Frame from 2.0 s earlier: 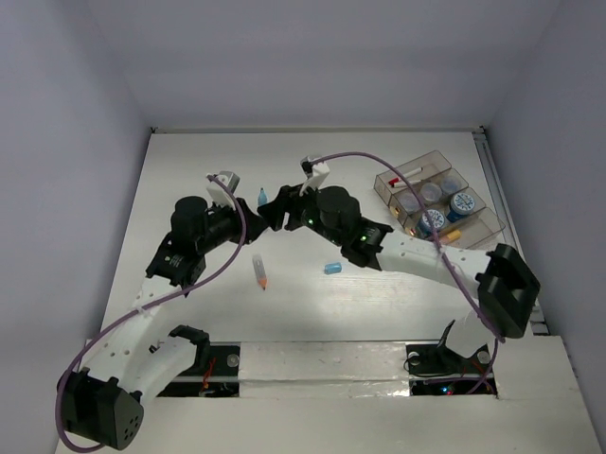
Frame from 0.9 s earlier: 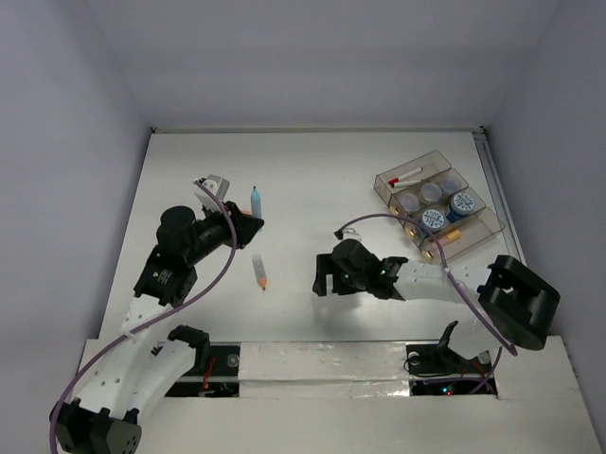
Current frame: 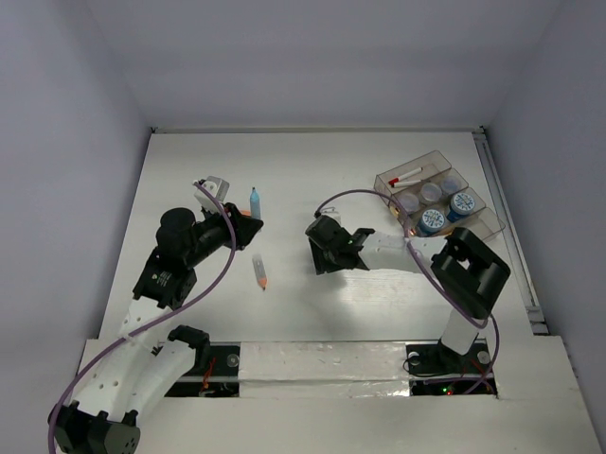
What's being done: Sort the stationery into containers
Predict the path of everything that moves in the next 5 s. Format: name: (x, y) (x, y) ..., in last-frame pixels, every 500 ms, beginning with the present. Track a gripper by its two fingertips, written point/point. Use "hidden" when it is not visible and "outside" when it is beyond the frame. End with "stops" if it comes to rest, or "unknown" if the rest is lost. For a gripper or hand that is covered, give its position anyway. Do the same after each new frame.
blue highlighter: (255, 204) (255, 204) (255, 204) (255, 204) (256, 205) (256, 205) (255, 205) (254, 205) (253, 207) (256, 213) (258, 220)
blue highlighter cap: hidden hidden (323, 262) hidden (265, 157) (250, 169) (249, 173) (251, 179) (251, 188) (255, 197) (258, 205)
robot's left gripper: (258, 219)/(261, 220) (257, 219)/(261, 220) (257, 219)/(261, 220) (258, 219)/(261, 220) (258, 219)/(261, 221) (258, 219)/(261, 220) (257, 219)/(260, 220) (256, 218)/(260, 219) (255, 220)/(258, 221) (257, 226)/(261, 227) (258, 233)/(262, 234)
robot's right gripper: (319, 266)/(333, 262) (315, 263)/(331, 258) (318, 258)/(323, 257) (303, 212)/(310, 210) (265, 149)/(271, 149) (245, 164)/(251, 162) (245, 166)/(251, 165) (246, 172)/(252, 171) (247, 182)/(253, 181) (251, 194)/(256, 193) (252, 203)/(258, 201)

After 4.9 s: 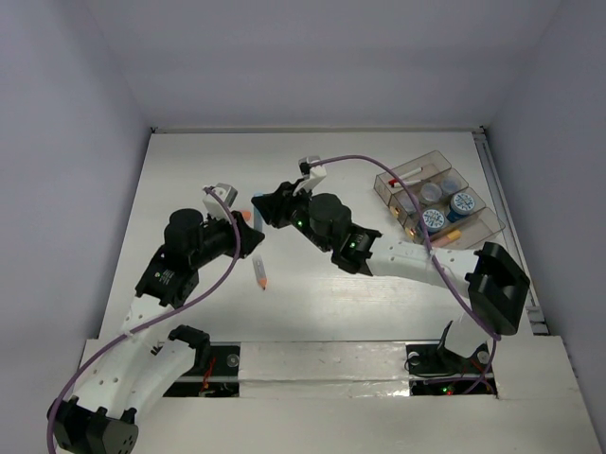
blue highlighter: (258, 218) (258, 240) (258, 250) (261, 244) (342, 217) (422, 207) (442, 236) (451, 250) hidden (451, 251) (451, 251)
blue highlighter cap: (258, 201) (260, 225) (260, 235) (264, 228) (349, 203) (423, 184) hidden (462, 245) hidden (462, 245) (462, 245)
robot's left gripper: (258, 231)/(262, 232) (258, 253)/(262, 254) (256, 263)/(259, 264) (255, 262)/(259, 262) (235, 221)/(263, 229) (238, 222)/(268, 233) (238, 223)/(268, 235) (237, 223)/(267, 234) (218, 220)/(252, 224) (204, 218)/(239, 217) (204, 218)/(238, 217)
robot's right gripper: (252, 201)/(258, 200) (256, 227)/(261, 226) (255, 238)/(260, 238) (254, 236)/(260, 235) (334, 173)/(340, 175) (462, 203)/(467, 207) (470, 222)/(475, 226) (453, 191)/(476, 208) (329, 224)/(334, 223) (250, 288)/(250, 288) (260, 287)/(260, 287)

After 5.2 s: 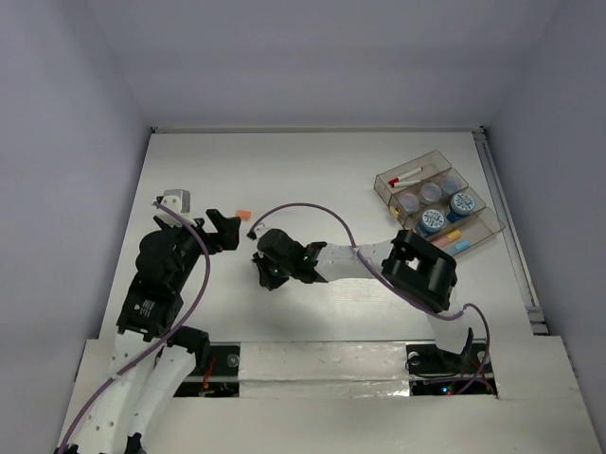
orange highlighter: hidden (272, 249) (272, 249) (272, 249) hidden (264, 239) (265, 241) (273, 245) (265, 219) (257, 208) (250, 209)
robot's left gripper: (204, 218)/(239, 217) (205, 218)/(240, 218) (206, 218)/(240, 218) (206, 218)/(240, 217) (205, 218)/(240, 217) (202, 218)/(237, 216) (201, 218)/(236, 216) (221, 222)/(253, 223) (241, 226)/(255, 228) (246, 228)/(258, 230) (249, 227)/(261, 230)
robot's right gripper: (262, 281)/(262, 281) (271, 258)/(281, 254) (263, 258)/(283, 250) (257, 265)/(277, 256) (249, 250)/(269, 241) (255, 245)/(264, 240) (258, 242)/(259, 241) (267, 246)/(272, 244) (260, 209)/(266, 207) (249, 194)/(255, 193) (244, 199)/(250, 198)

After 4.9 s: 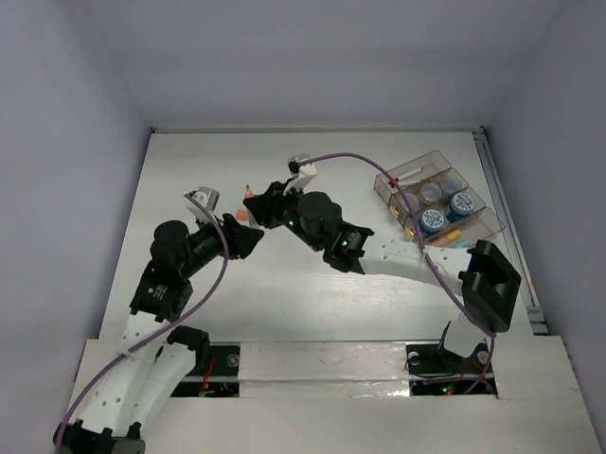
orange highlighter: (251, 208) (241, 214) (236, 213) (230, 213) (231, 215) stops
robot's left gripper: (249, 227)/(261, 230) (251, 226)/(253, 227) (247, 226)/(251, 227) (237, 224)/(241, 224) (243, 228)/(246, 228) stops
robot's right gripper: (246, 198)/(251, 196) (233, 209)/(238, 207) (252, 208)/(267, 201) (261, 217)/(262, 216) (233, 231)/(248, 229) (227, 216)/(244, 216) (230, 203)/(246, 202) (229, 208)/(246, 202) (229, 212)/(245, 201) (238, 209)/(249, 203) (297, 238)/(310, 237)

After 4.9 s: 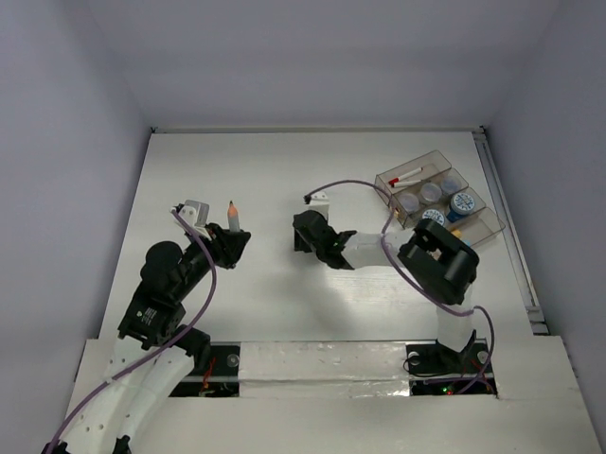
orange highlighter cap: hidden (309, 248) (308, 249) (310, 248) (311, 248) (314, 251) hidden (243, 189) (236, 191) (233, 193) (230, 196)
robot's right gripper: (297, 238)/(310, 237) (298, 247)/(322, 246) (298, 251)/(317, 237) (296, 247)/(307, 237) (300, 249)/(309, 241) (306, 249)/(310, 245) (292, 193)/(299, 192) (246, 171)/(251, 170) (232, 177)/(237, 175) (228, 178)/(234, 176) (226, 181)/(232, 180)

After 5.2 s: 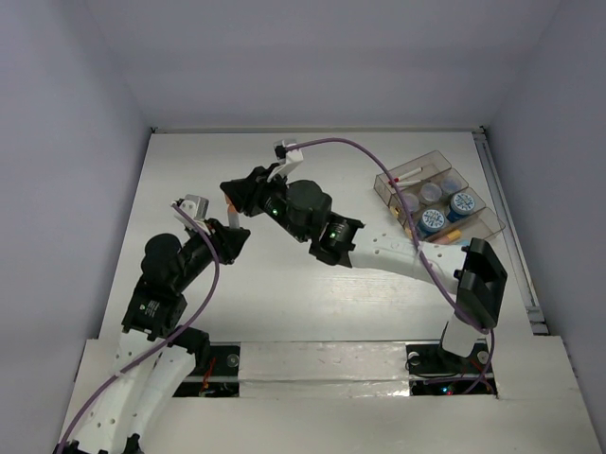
orange highlighter: (233, 215) (229, 218) (232, 226) (241, 233) (254, 239) (275, 219) (338, 200) (444, 217) (456, 237) (457, 241) (458, 241)
orange highlighter cap: (229, 197) (224, 204) (227, 213) (239, 221) (254, 227) (278, 204) (345, 184) (454, 200) hidden (471, 237) (472, 237)
robot's left gripper: (244, 228)/(248, 229) (241, 229)/(245, 230) (241, 238)/(244, 238) (253, 251)/(256, 251) (261, 255)/(264, 256) (260, 238)/(266, 240) (234, 221)/(262, 234) (244, 231)/(271, 248) (241, 232)/(268, 249) (240, 232)/(268, 248) (228, 211)/(259, 226)
robot's right gripper: (222, 183)/(228, 182) (217, 192)/(223, 190) (218, 205)/(225, 204) (241, 220)/(246, 219) (254, 224)/(259, 224) (262, 203)/(267, 203) (332, 165)/(336, 167) (473, 198)/(477, 204) (478, 217)/(482, 223) (468, 201)/(487, 223) (479, 171)/(508, 174)

